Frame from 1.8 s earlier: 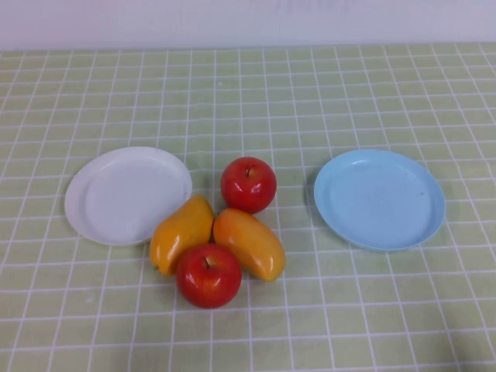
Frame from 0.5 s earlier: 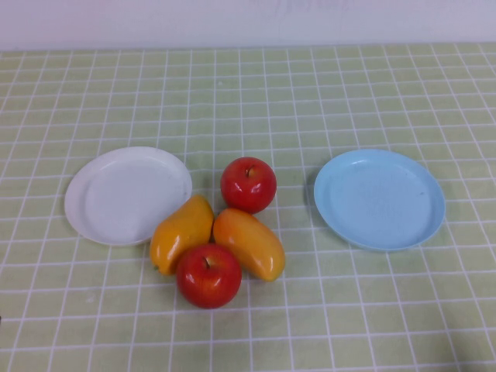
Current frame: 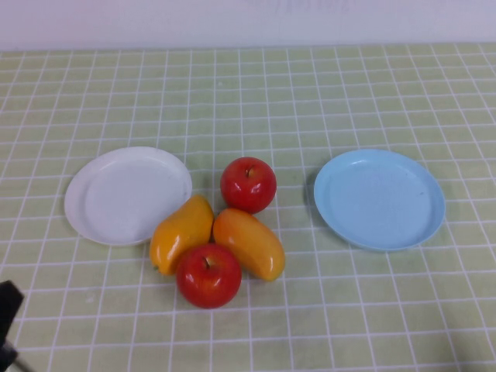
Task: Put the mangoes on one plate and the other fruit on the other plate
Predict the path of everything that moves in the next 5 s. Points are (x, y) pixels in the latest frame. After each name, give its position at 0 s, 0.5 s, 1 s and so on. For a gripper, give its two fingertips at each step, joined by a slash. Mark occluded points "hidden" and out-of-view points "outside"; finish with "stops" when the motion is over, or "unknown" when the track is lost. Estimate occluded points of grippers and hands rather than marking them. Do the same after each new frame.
red apple: (208, 275) (208, 275) (208, 275) (208, 275) (208, 275) (199, 254) (183, 219) (140, 181) (106, 189) (110, 196) (113, 196)
robot's left gripper: (7, 294)/(7, 294) (71, 238)/(71, 238) (183, 228)/(183, 229) (184, 225)/(216, 262) (204, 231)/(232, 276) (204, 243)/(227, 287) (202, 243)/(223, 282) (125, 152)/(161, 175) (90, 173)/(126, 190) (82, 141)/(129, 161) (221, 135)/(262, 157)

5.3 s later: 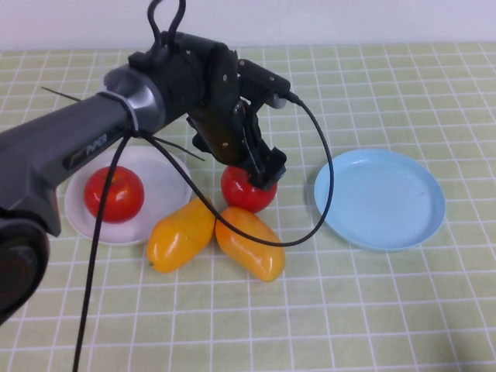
red apple: (249, 184) (249, 183) (245, 179) (177, 159) (163, 168) stops
robot's left gripper: (233, 159)/(270, 184) (238, 160)/(273, 185) (235, 154)/(265, 176) (150, 131)/(183, 152) (148, 143)/(186, 166) (115, 110)/(159, 136) (93, 164)/(94, 165) (40, 260)/(41, 260) (33, 257)/(33, 257) outside outside

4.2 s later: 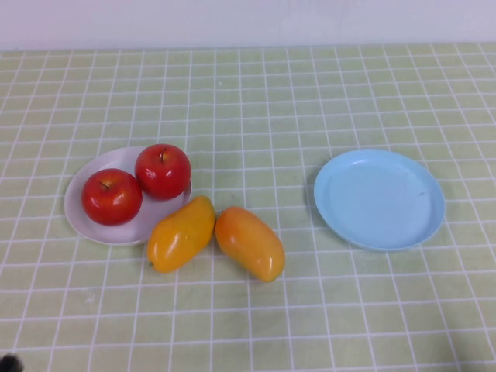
orange mango: (250, 243) (250, 243) (250, 243) (250, 243) (250, 243) (250, 243) (250, 243) (250, 243) (252, 242) (263, 227) (292, 193)
robot's right gripper: outside outside outside outside outside outside (437, 244)/(437, 244) (275, 218)/(298, 208) (239, 247)/(271, 219) (242, 258)/(271, 231) (278, 233)/(310, 211)

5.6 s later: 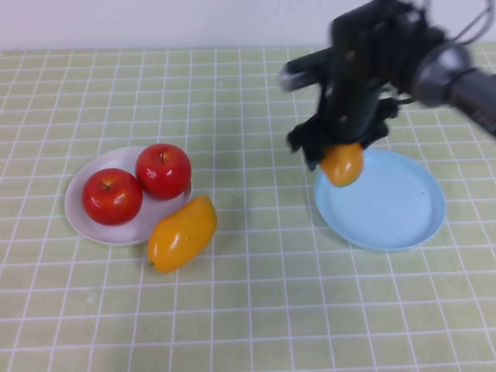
orange mango: (337, 150) (366, 154) (369, 179) (365, 190) stops
yellow-orange mango: (181, 234) (181, 234) (181, 234) (181, 234) (181, 234) (182, 235) (185, 238) (192, 236) (215, 210) (283, 179) (384, 193)
robot's right gripper: (316, 164)/(354, 151) (341, 171)/(380, 166) (342, 190)/(386, 184) (329, 170)/(373, 168) (236, 217)/(276, 209) (177, 231)/(224, 232) (167, 236)/(214, 244) (172, 234)/(219, 236) (188, 234)/(229, 231) (306, 162)/(354, 157) (416, 185)/(464, 189)

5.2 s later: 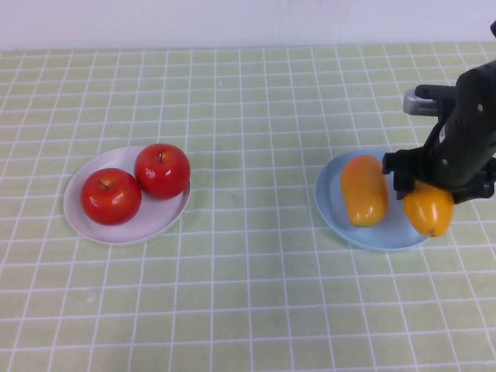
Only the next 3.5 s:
yellow-orange mango: (424, 199) (417, 194) (412, 191) stops
robot's right gripper: (406, 194)/(451, 199) (396, 186)/(450, 191) (494, 185)/outside outside outside outside outside outside

